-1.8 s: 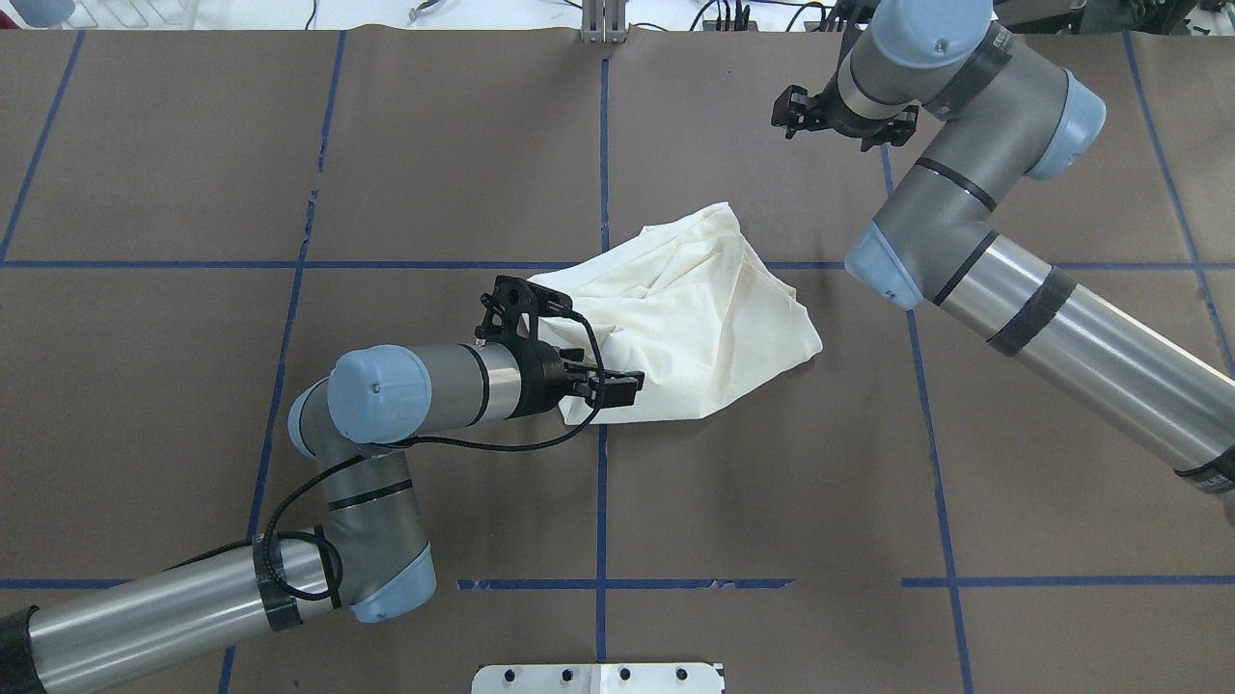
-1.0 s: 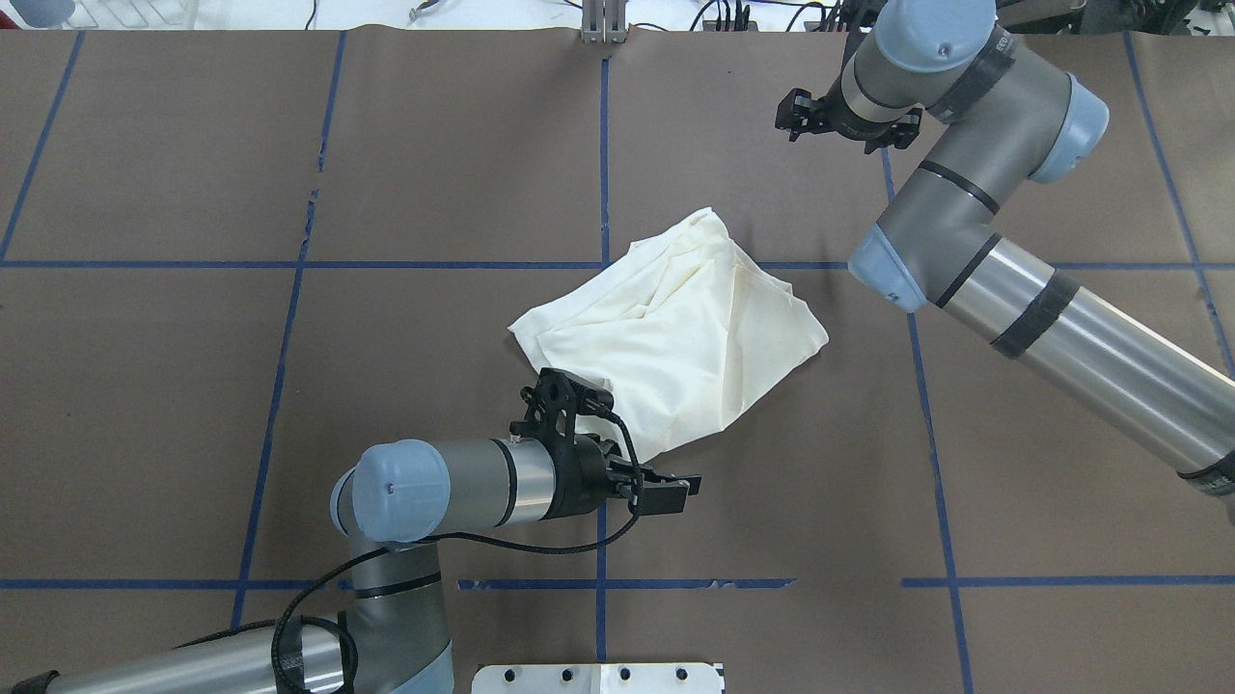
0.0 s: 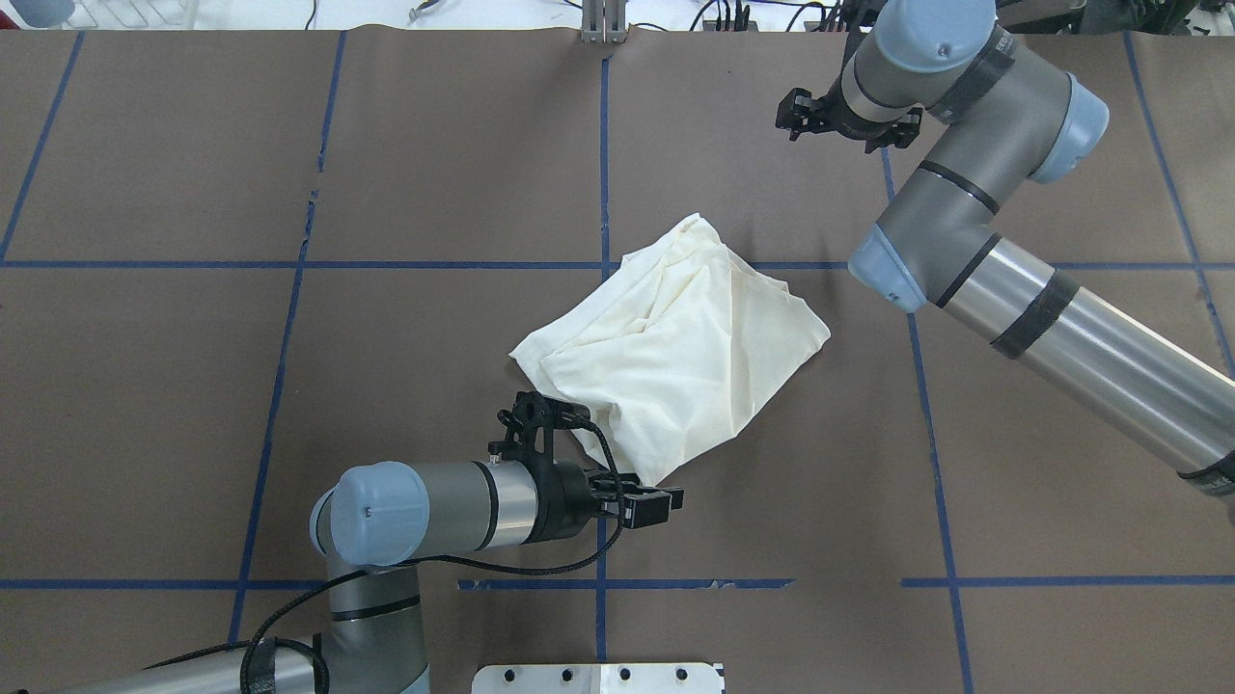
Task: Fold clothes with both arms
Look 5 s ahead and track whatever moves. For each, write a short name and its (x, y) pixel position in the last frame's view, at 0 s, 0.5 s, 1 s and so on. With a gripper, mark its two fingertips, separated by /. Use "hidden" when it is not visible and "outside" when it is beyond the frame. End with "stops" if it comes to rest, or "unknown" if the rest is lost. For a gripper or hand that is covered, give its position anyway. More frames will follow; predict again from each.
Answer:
cream folded garment: (671, 349) (671, 349) (648, 338) (621, 327) (600, 326) (600, 326) (600, 326) (599, 325) (592, 324) (575, 320) (575, 320)
robot's left gripper: (642, 482)/(682, 497) (653, 478)/(670, 483) (605, 441)/(606, 441) (507, 372)/(508, 372) (444, 351)/(456, 358) (432, 289)/(477, 301) (466, 285)/(500, 287) (490, 324)/(521, 324) (499, 328)/(501, 328) (474, 317)/(477, 317) (420, 259)/(467, 259)

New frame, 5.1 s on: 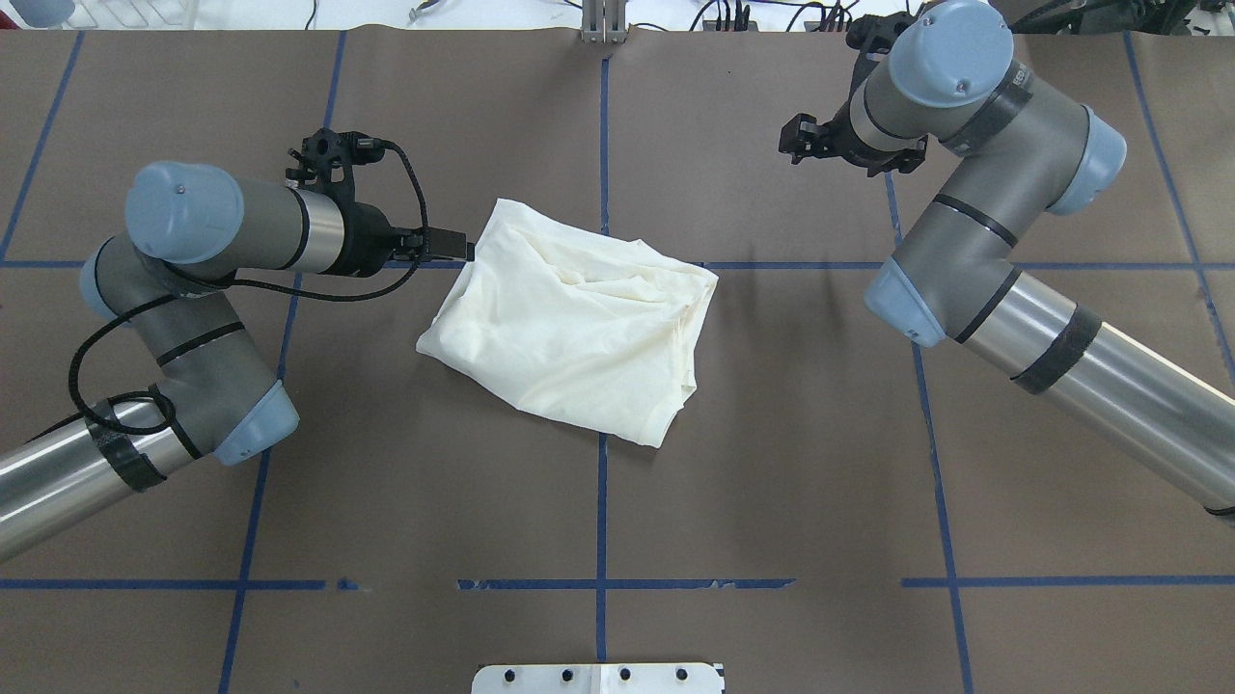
robot's left gripper: (419, 256)/(471, 255) (470, 298)/(526, 284) (476, 335)/(533, 322) (443, 347)/(499, 336) (427, 324)/(484, 317) (373, 262)/(433, 264) (251, 219)/(321, 241) (25, 170)/(100, 214) outside outside outside
robot's right gripper: (797, 158)/(866, 169) (798, 158)/(867, 169) (798, 158)/(867, 169) (798, 158)/(867, 169) (797, 159)/(866, 170) (837, 185)/(908, 194) (1014, 198)/(1088, 193) outside outside outside outside

